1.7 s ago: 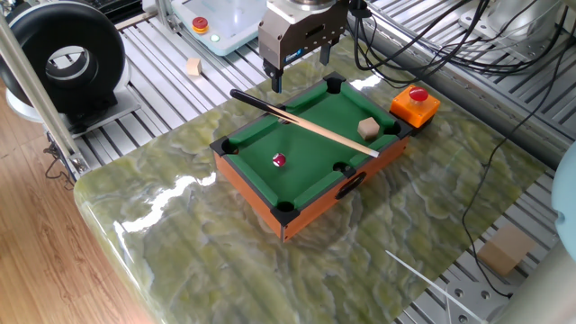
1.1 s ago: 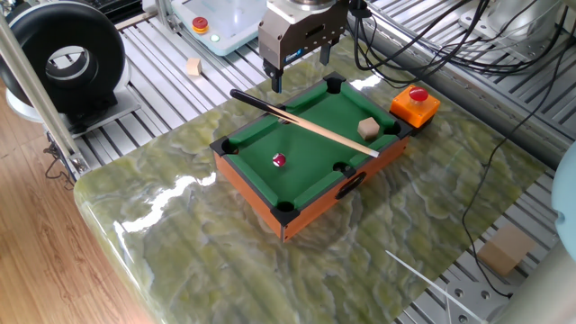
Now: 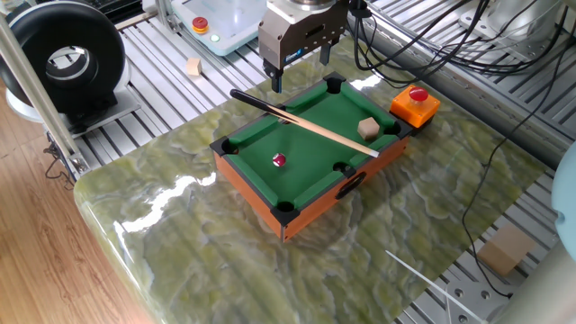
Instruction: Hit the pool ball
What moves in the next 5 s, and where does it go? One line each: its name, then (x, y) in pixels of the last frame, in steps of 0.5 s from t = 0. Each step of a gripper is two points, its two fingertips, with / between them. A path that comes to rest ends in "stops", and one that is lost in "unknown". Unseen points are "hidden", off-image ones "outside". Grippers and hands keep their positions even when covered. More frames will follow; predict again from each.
gripper: (279, 89)/(324, 64) (298, 77)/(301, 75) (291, 77)/(294, 76) (300, 74)/(302, 72) (305, 72)/(306, 69) (302, 72)/(304, 69) (302, 71)/(304, 69) (298, 73)/(301, 71) stops

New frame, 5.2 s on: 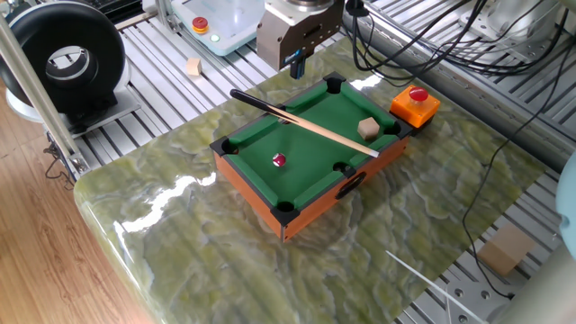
gripper: (296, 76)/(299, 74) (295, 77)/(298, 75) (301, 77)/(304, 75) (309, 77)/(311, 75) (307, 76)/(309, 73) (301, 75)/(304, 73) (301, 73)/(304, 71) (308, 72)/(311, 70) (309, 73)/(311, 71) (300, 75)/(303, 73) (303, 75)/(305, 73)

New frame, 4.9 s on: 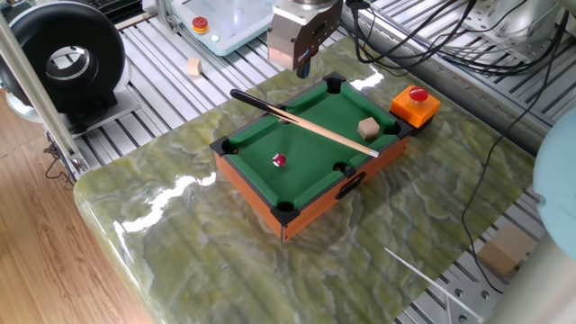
gripper: (302, 75)/(304, 73) (301, 75)/(303, 73) (298, 74)/(300, 72) (275, 75)/(277, 73) (284, 94)/(286, 92) (295, 103)/(296, 101) (297, 103)/(299, 101) (297, 110)/(300, 105) (294, 114)/(301, 101) (291, 117)/(301, 105) (289, 123)/(298, 111)

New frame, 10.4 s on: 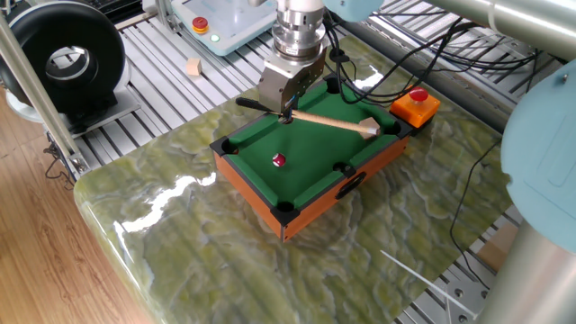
wooden pool cue with black handle: (306, 116) (308, 120) (310, 124) (311, 126) stops
gripper: (288, 113)/(290, 112) (290, 115)/(292, 113) (296, 118)/(298, 116) (299, 120)/(301, 118) (303, 120)/(305, 118) (296, 126)/(308, 114) (291, 122)/(303, 111) (286, 111)/(298, 100) (283, 108)/(290, 103) stops

